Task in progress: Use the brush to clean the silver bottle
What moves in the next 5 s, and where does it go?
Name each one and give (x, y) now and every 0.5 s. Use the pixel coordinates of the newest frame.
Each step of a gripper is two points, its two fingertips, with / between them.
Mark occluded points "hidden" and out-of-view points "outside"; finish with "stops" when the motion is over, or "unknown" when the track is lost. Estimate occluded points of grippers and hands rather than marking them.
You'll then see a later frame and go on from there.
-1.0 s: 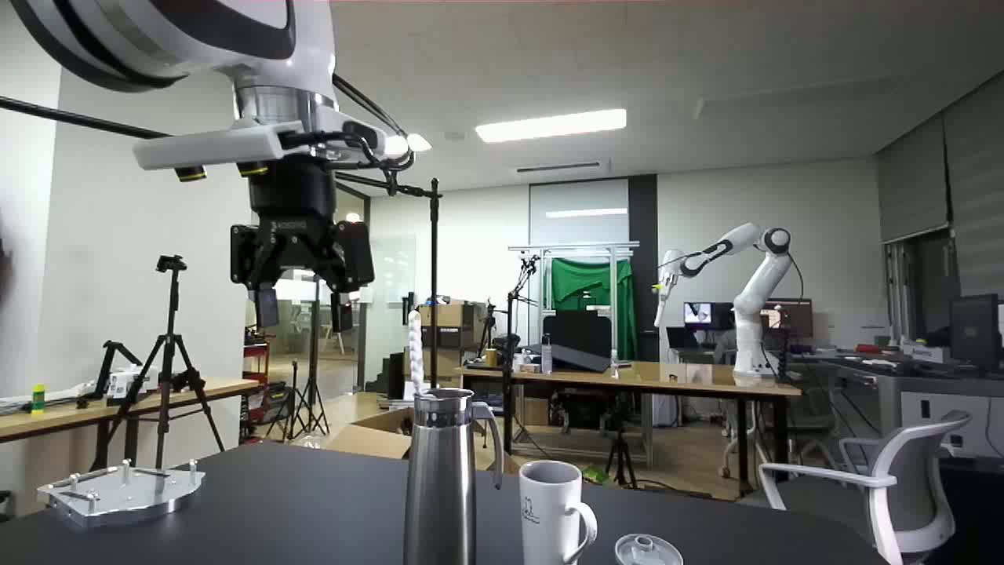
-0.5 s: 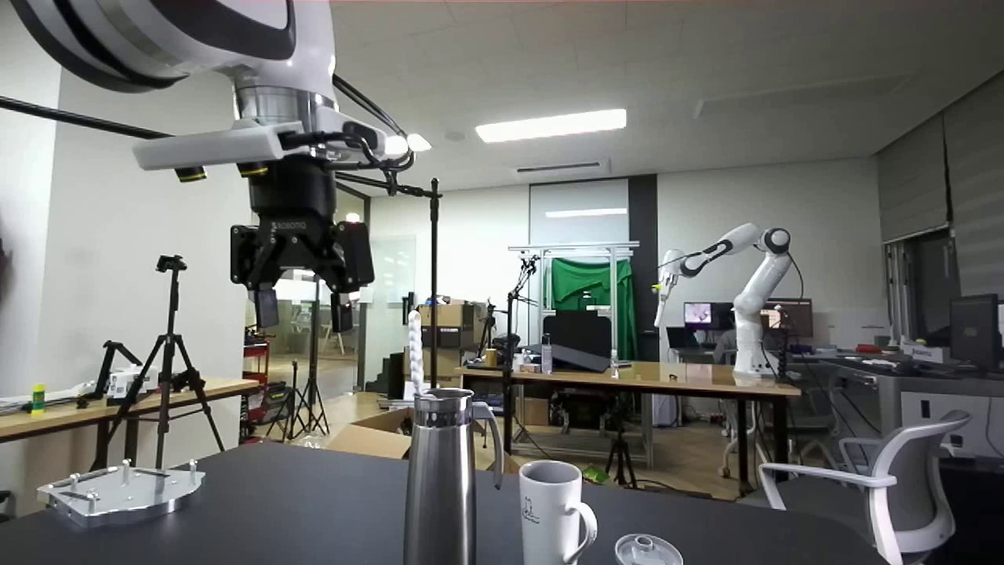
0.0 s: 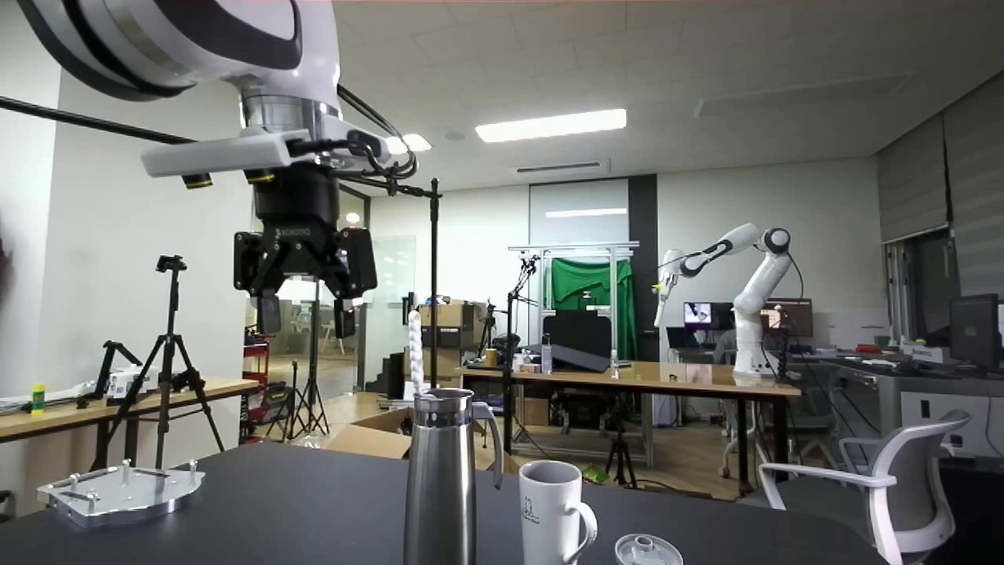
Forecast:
white bottle brush: (431, 417) (431, 417) (431, 417) (431, 417) (431, 417) (433, 416) (436, 396) (436, 359) (436, 427) (438, 422) (440, 416)
gripper: (344, 334)/(274, 331) (387, 367)/(324, 363) (428, 319)/(370, 327) (438, 316)/(383, 323) (427, 351)/(395, 352) (427, 366)/(418, 366) (431, 329)/(422, 329) (433, 297)/(424, 297) (434, 370)/(425, 369) (438, 316)/(429, 316) (429, 361)/(419, 360)

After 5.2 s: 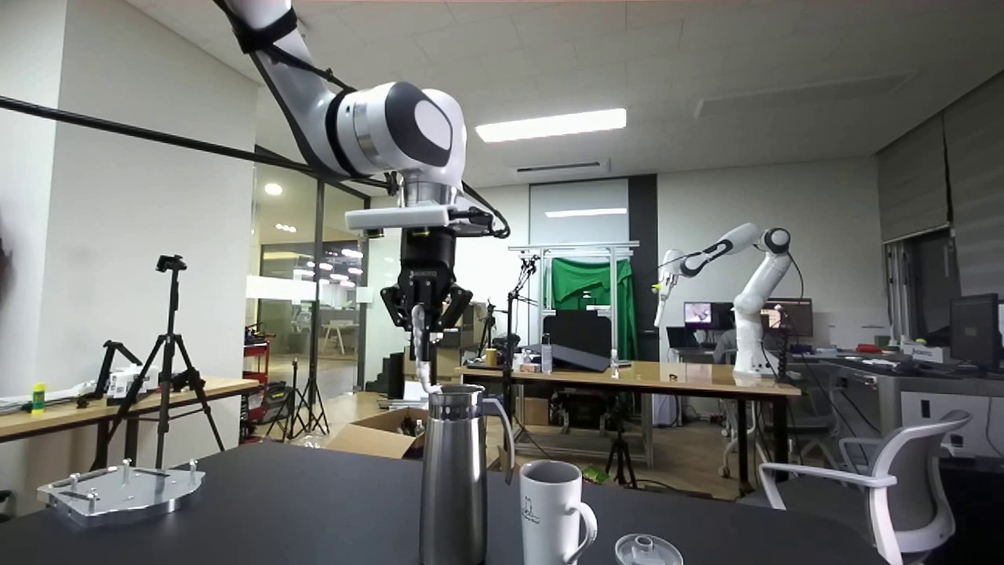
white bottle brush: (441, 414) (446, 391) (451, 367) (453, 382) (455, 403) (455, 350) (456, 376) (456, 404) (454, 393) (451, 386) (445, 403)
gripper: (427, 362)/(418, 361) (439, 310)/(430, 310) (455, 299)/(446, 299) (466, 371)/(457, 369) (460, 354)/(451, 353) (453, 290)/(444, 289) (457, 343)/(447, 341) (459, 347)/(449, 346) (457, 275)/(447, 275) (456, 335)/(447, 335) (453, 350)/(444, 349)

